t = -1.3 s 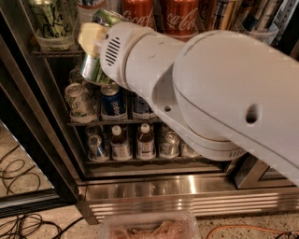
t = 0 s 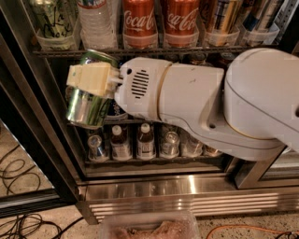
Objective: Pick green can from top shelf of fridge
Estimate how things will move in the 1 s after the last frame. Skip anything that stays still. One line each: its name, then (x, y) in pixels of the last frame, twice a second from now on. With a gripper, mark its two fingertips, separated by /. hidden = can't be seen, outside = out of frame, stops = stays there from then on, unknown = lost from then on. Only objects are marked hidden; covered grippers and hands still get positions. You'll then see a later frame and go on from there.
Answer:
green soda can: (92, 89) (93, 103) (97, 114)
robot gripper: (69, 76)/(78, 80) (66, 90)/(76, 94) (65, 101)/(76, 105)

